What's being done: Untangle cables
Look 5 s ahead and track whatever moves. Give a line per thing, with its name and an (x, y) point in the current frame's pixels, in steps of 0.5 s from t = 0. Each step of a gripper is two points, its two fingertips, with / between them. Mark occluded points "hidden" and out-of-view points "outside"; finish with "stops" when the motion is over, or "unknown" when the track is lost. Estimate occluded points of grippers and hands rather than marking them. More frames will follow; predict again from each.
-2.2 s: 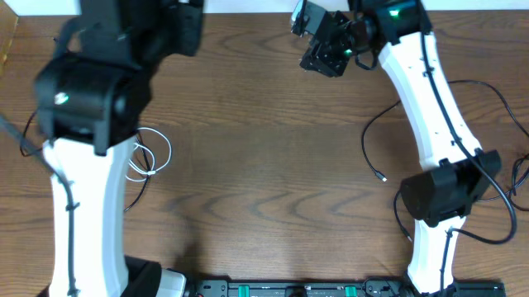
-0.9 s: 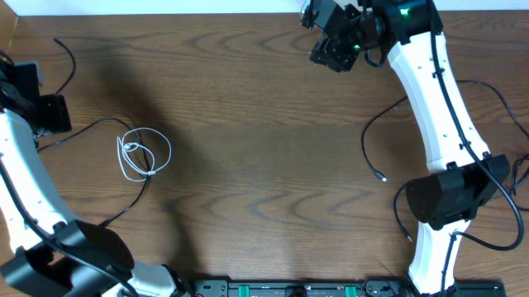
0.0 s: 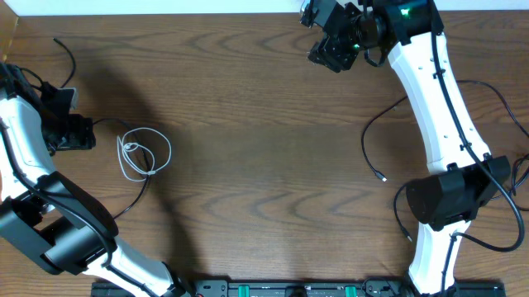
white coiled cable: (143, 153) (143, 153) (144, 153) (144, 153) (144, 153) (144, 153) (145, 147) (156, 115) (202, 81) (224, 76) (236, 78)
black cable: (85, 130) (85, 130) (85, 131) (85, 131) (85, 131) (85, 130) (92, 113) (129, 55) (206, 32) (250, 33) (278, 37)
robot's left gripper: (62, 143)/(93, 143) (42, 135)/(75, 142) (56, 146)/(71, 153) (46, 139)/(70, 152) (50, 140)/(66, 152) (60, 147)/(63, 149) (73, 132)/(74, 133) (113, 48)/(115, 49) (185, 15)/(186, 17) outside (241, 1)/(243, 3)
robot's right gripper: (311, 58)/(323, 35) (309, 54)/(323, 30) (308, 54)/(324, 27) (304, 51)/(321, 24) (303, 48)/(320, 19) (303, 48)/(321, 19) (306, 40)/(327, 8) (341, 32)/(366, 3) (334, 27)/outside (317, 37)/(325, 7) (318, 31)/(321, 13)

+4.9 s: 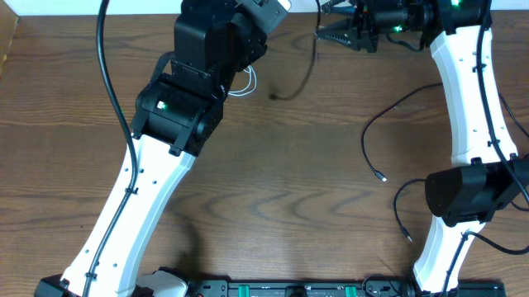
white coiled cable: (236, 78) (236, 78) (237, 78) (250, 72) (265, 70) (273, 71) (273, 71) (273, 71) (273, 71) (273, 71) (274, 67)
black cable: (277, 37) (283, 37) (281, 37) (322, 39) (381, 51) (468, 86) (498, 150) (490, 171) stops
robot's left gripper: outside/(243, 2) (241, 5)/(242, 6) (243, 5)/(250, 13) outside/(263, 22) outside/(250, 18) outside/(242, 16) outside/(239, 18) (202, 3)/(242, 42) (163, 1)/(213, 29) (151, 6)/(208, 28) (145, 8)/(204, 31)
robot's right gripper: (318, 32)/(322, 12) (316, 30)/(320, 10) (317, 20)/(317, 20) (369, 11)/(369, 11) (470, 27)/(470, 27) outside outside (402, 52)/(427, 13) (324, 71)/(338, 48) (277, 91)/(284, 73) (284, 67)/(284, 67)

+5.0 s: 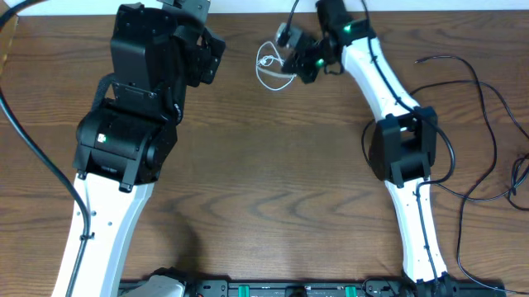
white coiled cable: (274, 67) (290, 57) (292, 50) (348, 65) (403, 76) (455, 80) (478, 87) (468, 77) (466, 62) (457, 55) (445, 56)
robot's left gripper: (145, 8)/(204, 31) (145, 8)/(204, 31) (145, 10)/(204, 33) (151, 8)/(207, 31) (153, 9)/(209, 31) (167, 10)/(221, 33) (168, 10)/(221, 33) (168, 14)/(222, 36) (168, 18)/(222, 38) (178, 21)/(229, 41) (178, 23)/(229, 42)
robot's right gripper: (284, 67)/(284, 67) (295, 38)/(295, 38) (309, 15)/(309, 15) (372, 13)/(372, 13) (427, 6)/(427, 6) (517, 11)/(517, 11) outside (525, 20)/(525, 20) outside outside (479, 1)/outside

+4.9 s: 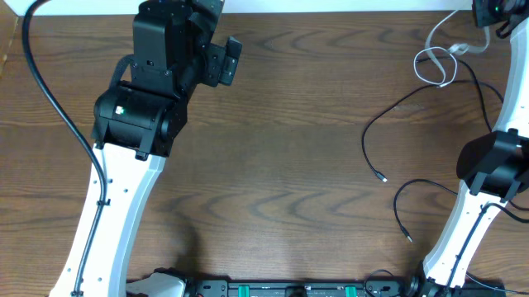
white coiled cable: (445, 54) (444, 64) stops
robot's left gripper: (177, 21)/(229, 40) (178, 29)/(229, 48) (170, 28)/(223, 47) (119, 12)/(188, 27) (60, 13)/(147, 20) (52, 17)/(141, 23) (50, 27)/(139, 33) (111, 39)/(188, 64) (47, 120)/(135, 132) (72, 166)/(141, 161) (95, 168)/(146, 151)
robot's right gripper: outside (428, 12)/outside (344, 40)/(372, 10) (364, 25)/outside (369, 40)/outside (370, 49)/(412, 3) stops

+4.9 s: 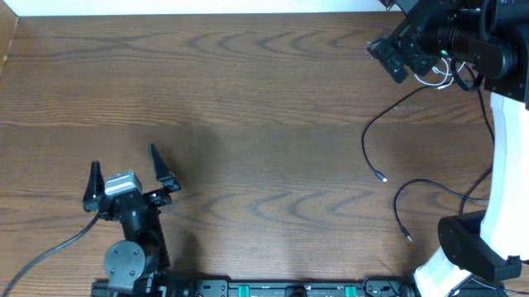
robot's left gripper: (99, 161)/(152, 146) (116, 177)/(161, 164) (120, 178)/(165, 165) stops
robot's right gripper: (370, 49)/(413, 3) (370, 49)/(413, 3) (370, 49)/(413, 3) (370, 50)/(413, 3) (376, 54)/(422, 6) (400, 32)/outside (352, 131)/(398, 86) (388, 176)/(435, 152) (373, 182)/(408, 157) (389, 165)/(439, 152) (397, 162)/(447, 156)

